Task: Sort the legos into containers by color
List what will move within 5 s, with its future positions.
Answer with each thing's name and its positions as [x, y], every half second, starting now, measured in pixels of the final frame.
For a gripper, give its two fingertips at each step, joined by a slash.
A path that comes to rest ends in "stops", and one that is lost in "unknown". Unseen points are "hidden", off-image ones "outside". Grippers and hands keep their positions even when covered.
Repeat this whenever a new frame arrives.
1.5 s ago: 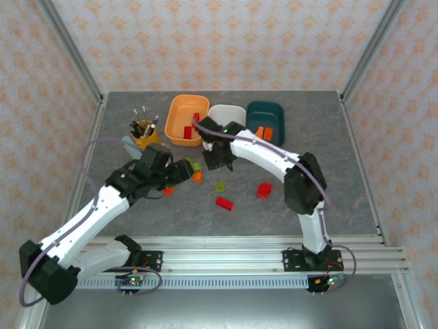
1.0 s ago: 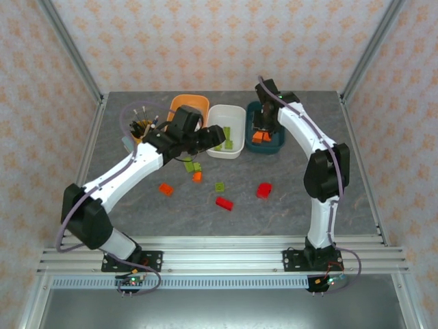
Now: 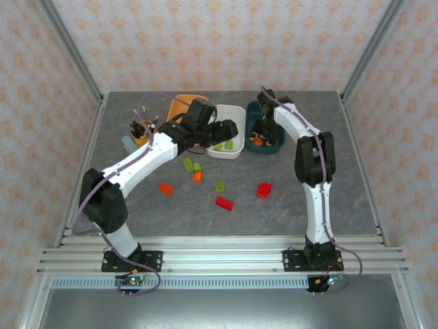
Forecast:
long green lego brick: [188, 164] [188, 164] [188, 164] [188, 164] [188, 164] [190, 165] [188, 166] [201, 154] [215, 141] [219, 136] [217, 136]
robot's left gripper: [219, 138]/[235, 132] [209, 141]/[225, 135] [179, 172]/[196, 167] [182, 163]/[197, 155] [180, 169]/[194, 162] [185, 166]/[192, 163] [181, 166]/[188, 163] [204, 129]/[212, 127] [216, 128]/[224, 128] [210, 132]/[222, 132] [212, 118]/[226, 115]
robot's right gripper: [253, 140]/[265, 144] [259, 127]/[271, 131] [246, 169]/[258, 170] [229, 168]/[242, 168] [224, 159]/[238, 159] [223, 155]/[237, 156] [225, 155]/[239, 156] [244, 130]/[256, 136] [253, 116]/[263, 127] [252, 117]/[262, 129] [253, 125]/[266, 133]

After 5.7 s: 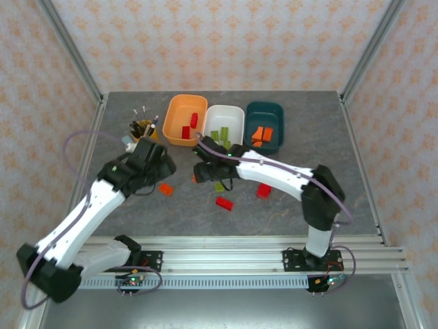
stepped orange lego brick: [197, 177] [197, 177] [197, 177] hidden hidden hidden hidden [261, 122] stops
robot's left gripper: [154, 173]/[169, 165] [134, 199]/[149, 189] [133, 203]/[148, 193] [137, 203]/[152, 193] [158, 183]/[173, 175] [204, 149]/[220, 143] [229, 129]/[244, 123] [229, 130]/[244, 125] [219, 135]/[235, 130] [200, 173]/[216, 166] [205, 204]/[219, 192]
robot's right gripper: [201, 175]/[218, 172] [194, 176]/[211, 175] [192, 176]/[206, 176] [197, 178]/[203, 178] [210, 156]/[216, 157] [261, 127]/[266, 128] [263, 121]/[267, 122] [259, 118]/[264, 120] [252, 116]/[263, 120] [250, 131]/[264, 134] [248, 182]/[263, 184]

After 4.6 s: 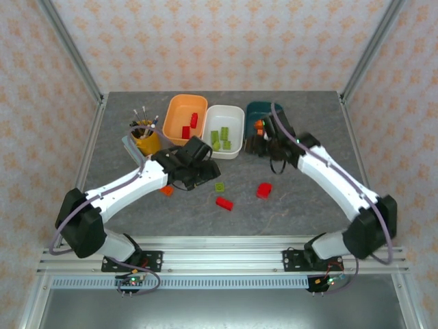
long red lego brick: [224, 203] [224, 203] [224, 203] hidden hidden hidden hidden [176, 130] stops
robot's left gripper: [200, 182]/[215, 174] [210, 206]/[223, 192] [222, 212]/[231, 200] [226, 207]/[228, 205] [208, 175]/[210, 173] [185, 124]/[188, 123] [178, 120]/[180, 119] [173, 132]/[178, 132] [172, 126]/[184, 124] [146, 156]/[161, 148] [119, 203]/[135, 189]
robot's right gripper: [250, 146]/[264, 150] [248, 186]/[262, 188] [252, 195]/[266, 195] [253, 198]/[267, 199] [243, 175]/[256, 176] [211, 130]/[223, 135] [209, 117]/[220, 124] [208, 117]/[219, 124] [206, 130]/[219, 135] [185, 168]/[198, 164] [162, 193]/[174, 184]

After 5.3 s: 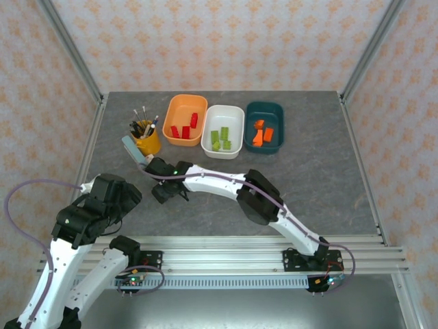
robot's left gripper: [117, 207]/[134, 194] [116, 210]/[133, 196] [135, 194]/[150, 182] [194, 153]/[210, 146] [222, 140]/[238, 135] [227, 139]/[243, 133] [229, 137]/[244, 131] [221, 139]/[237, 133] [187, 155]/[203, 152] [189, 168]/[202, 169] [194, 169]/[199, 169]
robot's right gripper: [161, 196]/[173, 186] [166, 193]/[172, 188] [175, 179]/[182, 175] [245, 126]/[253, 126] [259, 120]/[265, 121] [252, 125]/[258, 127] [250, 128]/[260, 133] [250, 123]/[262, 128] [233, 154]/[245, 156] [234, 172]/[246, 174] [232, 163]/[244, 166]

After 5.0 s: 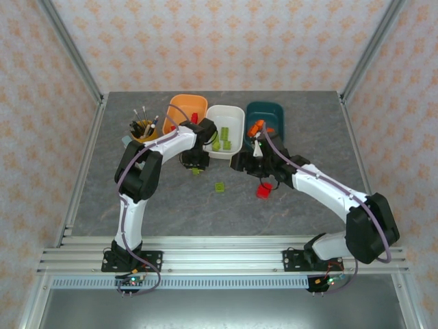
small green lego brick: [196, 170] [202, 146] [225, 132] [234, 136] stops
robot's left gripper: [194, 169]/[199, 169] [200, 144]/[206, 144] [224, 128]/[230, 127] [229, 136]/[239, 133] [227, 125]/[240, 121] [213, 128]/[228, 123] [208, 155]/[225, 152] [241, 184]/[259, 188] [256, 190]/[273, 197] [258, 191]/[267, 195] [249, 178]/[258, 181]
robot's right gripper: [232, 163]/[244, 167] [237, 139]/[248, 144] [245, 118]/[255, 126] [246, 121]/[256, 130] [253, 128]/[264, 136] [258, 139]/[271, 146] [254, 155]/[268, 159] [276, 179]/[291, 185] [289, 195]/[305, 203] [290, 196]/[306, 204] [284, 181]/[297, 189]

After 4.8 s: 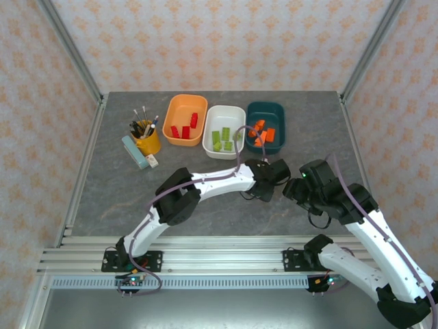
robot's left gripper: [255, 190]/[264, 194] [223, 140]/[234, 140] [191, 113]/[200, 111] [180, 113]/[188, 110] [178, 118]/[187, 115] [177, 122]/[189, 118] [172, 115]/[190, 108] [158, 173]/[177, 166] [157, 183]/[175, 175] [164, 179]/[182, 171] [187, 147]/[203, 138]
robot's right gripper: [289, 190]/[303, 199] [262, 157]/[273, 164] [230, 121]/[239, 129] [222, 116]/[231, 125] [219, 119]/[228, 128] [219, 130]/[230, 137] [215, 164]/[230, 165] [215, 189]/[229, 187] [217, 188]/[224, 187] [215, 169]/[221, 169] [221, 124]/[227, 125]

